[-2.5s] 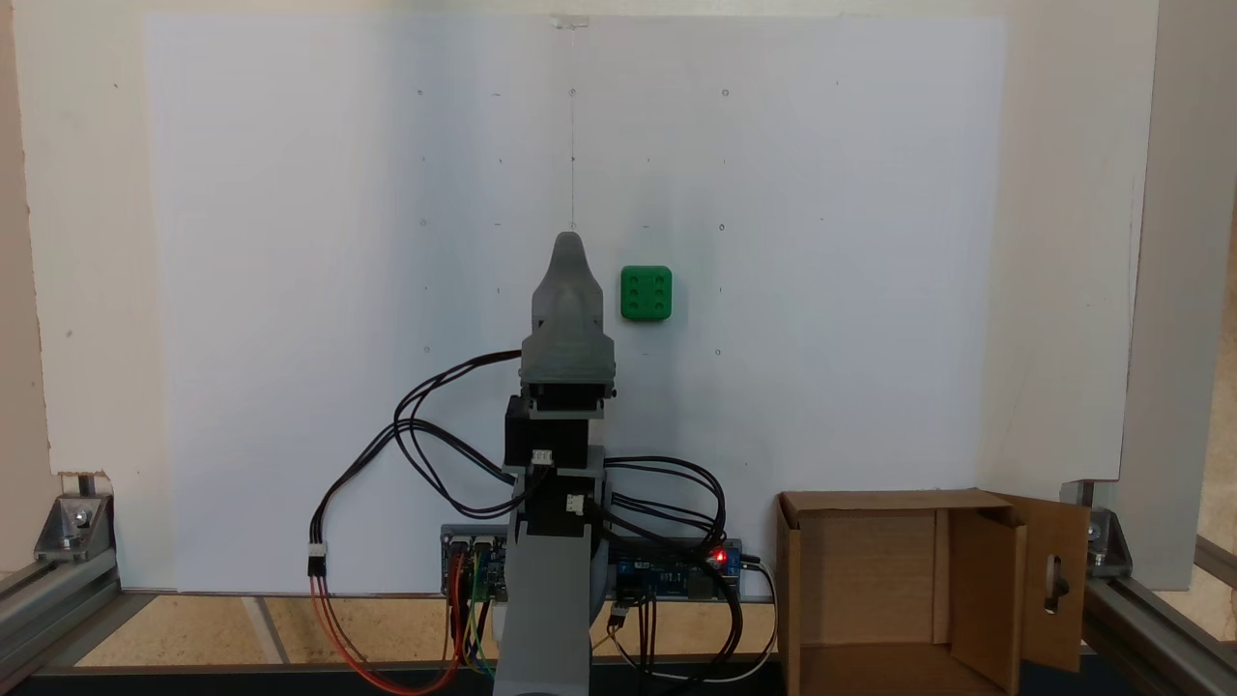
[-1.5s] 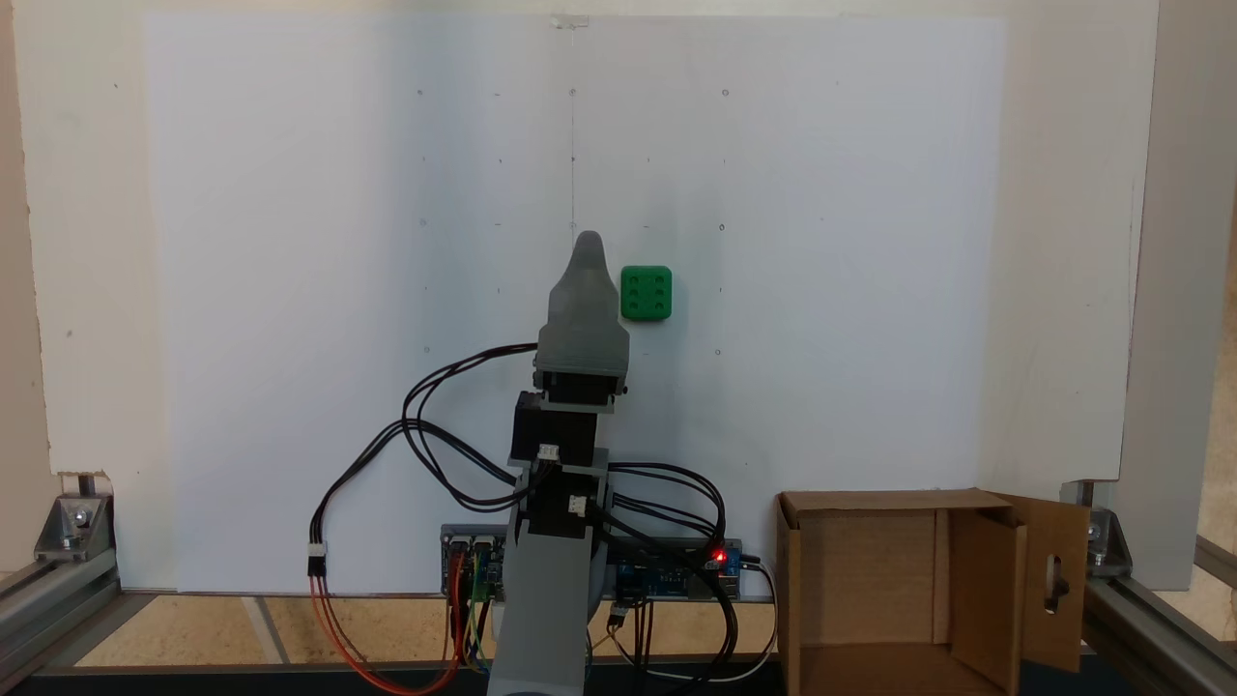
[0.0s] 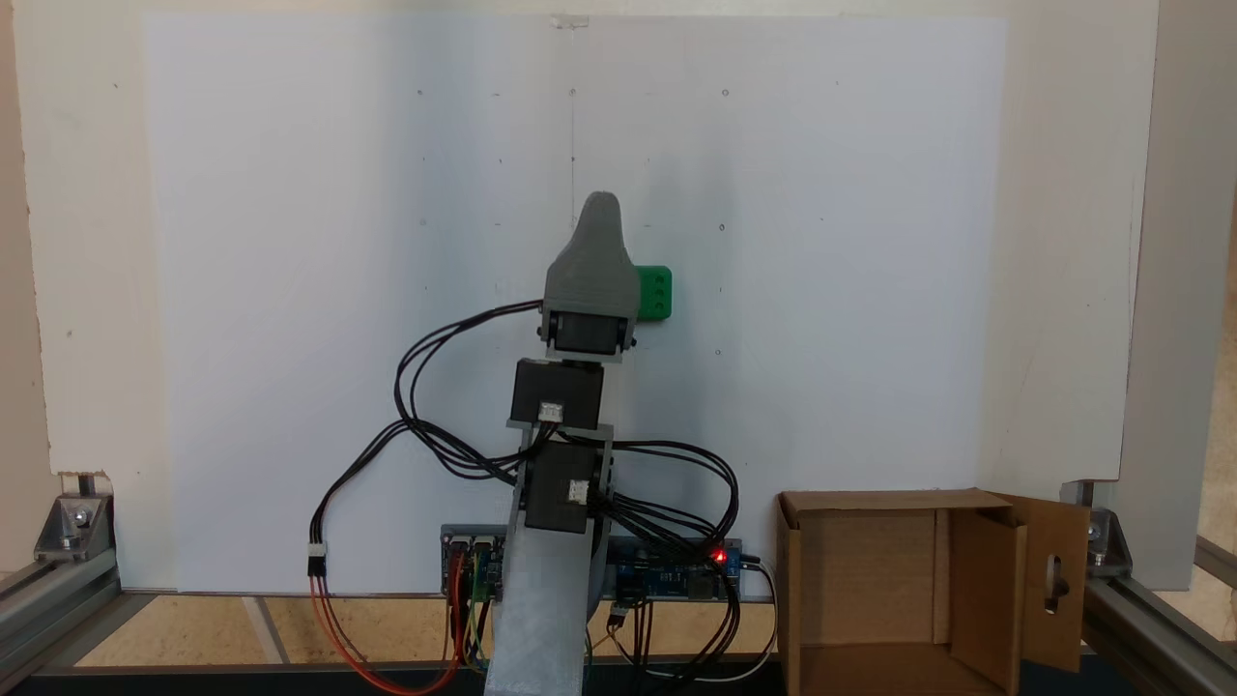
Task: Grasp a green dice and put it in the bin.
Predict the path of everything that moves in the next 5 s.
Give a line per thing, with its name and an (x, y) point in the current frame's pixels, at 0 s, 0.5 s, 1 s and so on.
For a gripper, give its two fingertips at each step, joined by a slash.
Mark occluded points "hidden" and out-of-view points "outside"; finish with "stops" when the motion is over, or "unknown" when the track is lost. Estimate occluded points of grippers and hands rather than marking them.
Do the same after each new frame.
gripper: (601, 202)/(595, 197) (602, 167)/(591, 215) (665, 315)/(643, 394) (671, 286)/(659, 372) (647, 243)/(648, 330) (643, 233)/(644, 318) (642, 232)/(640, 313) (646, 221)/(644, 300) (642, 231)/(639, 307) (646, 225)/(641, 297) (649, 226)/(644, 292)

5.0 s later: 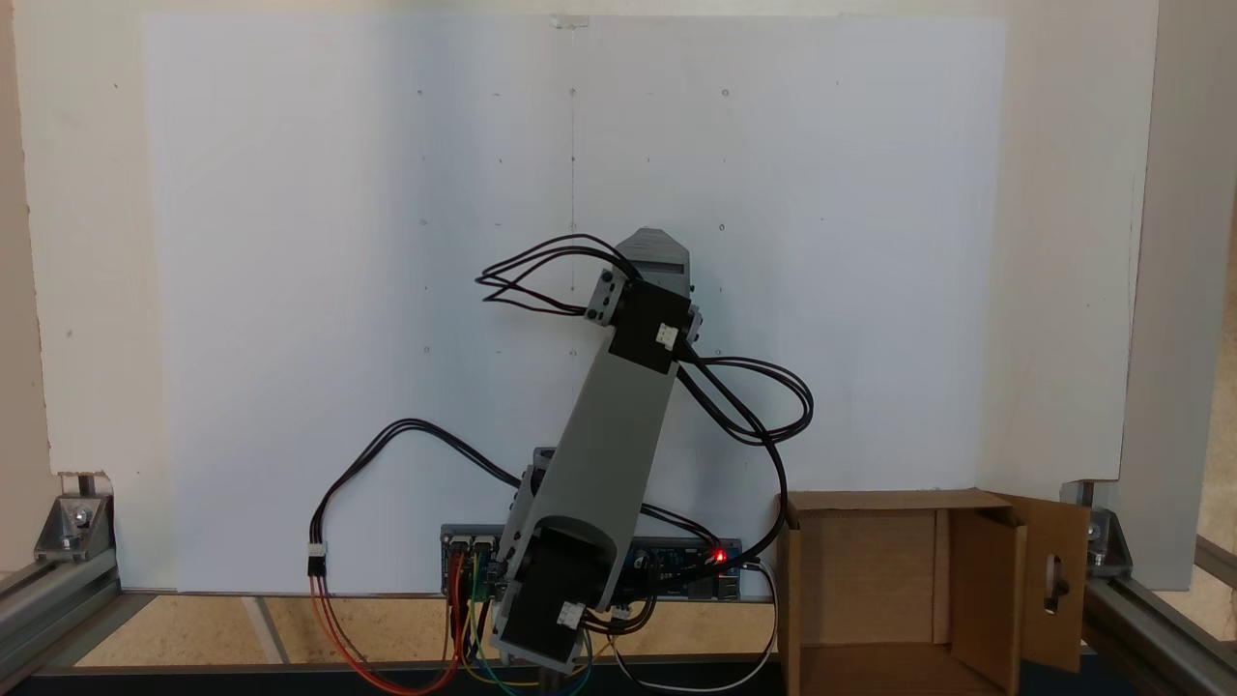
gripper: (649, 226)/(644, 292) (643, 258)/(640, 293) (669, 237)/(658, 279) (928, 446)/(882, 460) (969, 588)/(925, 589) (1038, 599)/(944, 599) (1086, 238)/(980, 275) (614, 133)/(604, 197) (588, 202)/(585, 244) (578, 234)/(579, 245) (560, 318)/(565, 273)

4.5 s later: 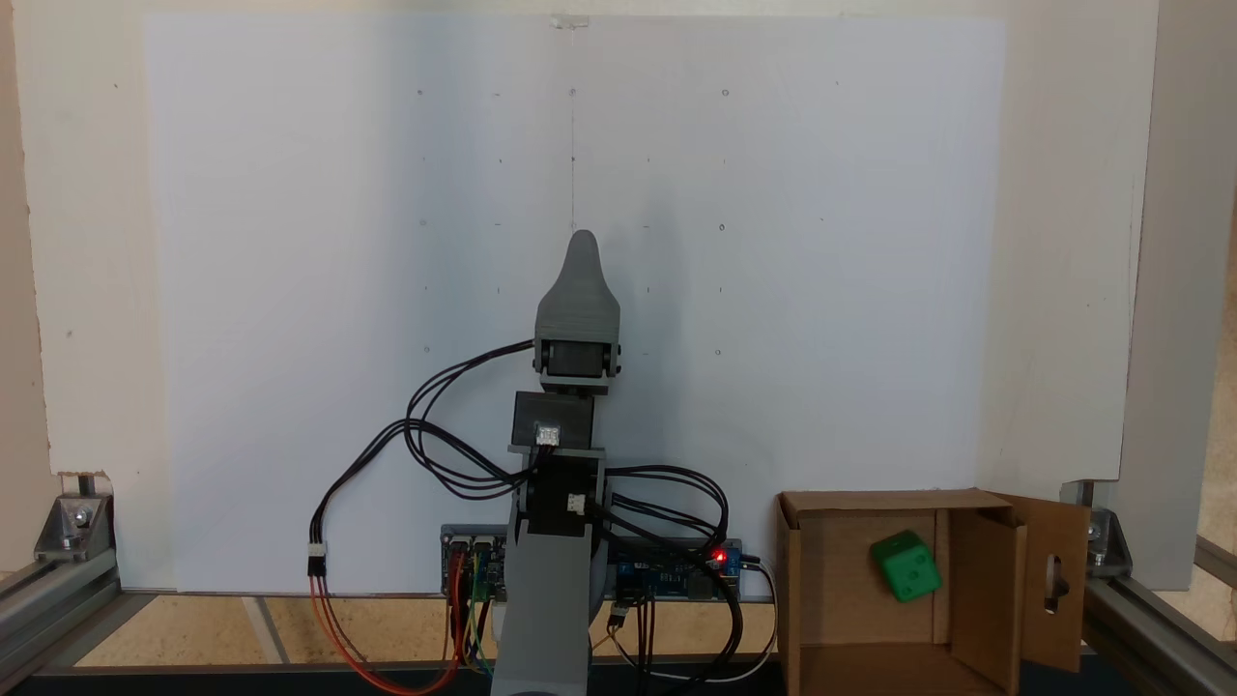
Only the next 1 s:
gripper: (578, 234)/(579, 245) (560, 318)/(565, 273) (557, 349)/(563, 289)

